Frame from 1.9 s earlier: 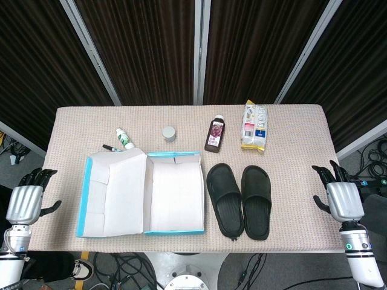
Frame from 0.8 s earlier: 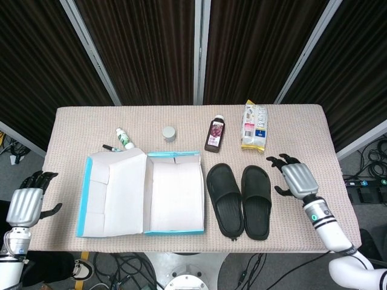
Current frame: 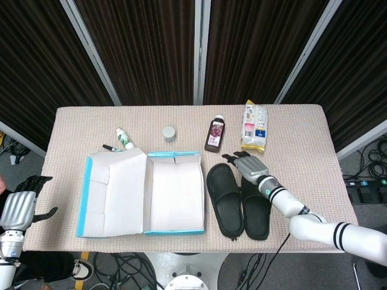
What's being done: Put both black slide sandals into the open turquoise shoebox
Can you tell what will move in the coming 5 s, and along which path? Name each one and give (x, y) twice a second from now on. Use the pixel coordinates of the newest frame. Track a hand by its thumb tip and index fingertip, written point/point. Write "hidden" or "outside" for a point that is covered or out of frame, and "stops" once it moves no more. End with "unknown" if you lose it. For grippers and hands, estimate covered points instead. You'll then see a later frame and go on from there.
black slide sandal: (226, 200) (224, 201) (224, 201) (224, 201) (225, 199) (230, 191) (234, 182) (203, 182) (171, 175) (158, 179) (153, 185)
left robot hand: (57, 208)/(52, 178) (60, 209)/(56, 179) (60, 210)/(57, 180) (59, 210)/(55, 180) (58, 210)/(54, 180) (60, 210)/(56, 180) (61, 210)/(57, 181) (57, 210)/(52, 180) (52, 209)/(45, 180) (50, 209)/(43, 180) (49, 209)/(42, 180)
right robot hand: (236, 188)/(222, 156) (232, 191)/(215, 158) (230, 193)/(214, 163) (230, 193)/(214, 164) (230, 191)/(215, 163) (236, 185)/(222, 157) (240, 178)/(229, 148) (212, 182)/(201, 147) (182, 176)/(170, 140) (169, 178)/(157, 143) (164, 182)/(153, 150)

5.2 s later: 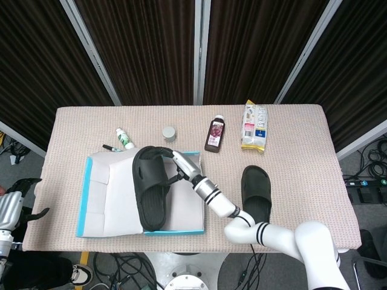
black slide sandal: (151, 187) (151, 191) (155, 190) (157, 188) (159, 191) (159, 192) (159, 192) (159, 192) (158, 192) (159, 194) (161, 194)
right robot hand: (161, 184)/(151, 153) (161, 188)/(151, 158) (163, 188)/(155, 158) (165, 188)/(158, 157) (170, 192)/(161, 160) (175, 195)/(163, 161) (177, 191)/(160, 156) (173, 187)/(155, 149) (155, 198)/(138, 156) (153, 207)/(136, 168) (156, 207)/(141, 168)

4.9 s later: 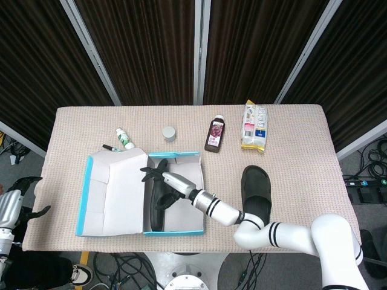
black slide sandal: (256, 202) (256, 202) (256, 202) (256, 202) (256, 202) (256, 202) (257, 202) (257, 203) (256, 200) (253, 194) (240, 183)
left robot hand: (50, 206)/(42, 178) (50, 205)/(43, 177) (54, 205)/(47, 176) (56, 205)/(50, 176) stops
right robot hand: (156, 208)/(140, 169) (158, 202)/(141, 161) (198, 183)/(184, 143) (254, 182)/(245, 144) (263, 193)/(251, 163) (258, 197)/(242, 166) (256, 198)/(239, 167) (256, 197)/(240, 166) (257, 194)/(241, 163) (256, 187)/(243, 158) (247, 180)/(238, 152)

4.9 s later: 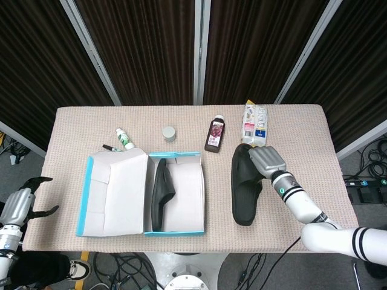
black slide sandal: (161, 194) (161, 194) (161, 194) (162, 194) (163, 195) (165, 195) (166, 195) stops
black slide sandal: (247, 184) (215, 179) (191, 181) (182, 186) (184, 191) (185, 192) (187, 192) (188, 193) stops
left robot hand: (59, 206)/(53, 179) (56, 205)/(48, 178) (53, 204)/(45, 177) (52, 204)/(44, 177) (52, 204)/(44, 177) (52, 204)/(44, 177) (52, 203)/(43, 176) (51, 203)/(42, 176) (52, 203)/(44, 176) (54, 202)/(45, 175) (55, 200)/(47, 172)
right robot hand: (253, 180)/(244, 153) (224, 179)/(215, 147) (202, 180)/(192, 147) (193, 185)/(184, 153) (194, 187)/(183, 157) (195, 188)/(185, 160) (197, 188)/(183, 161) (197, 189)/(181, 163) (200, 190)/(178, 153) (203, 188)/(181, 148) (252, 177)/(241, 141)

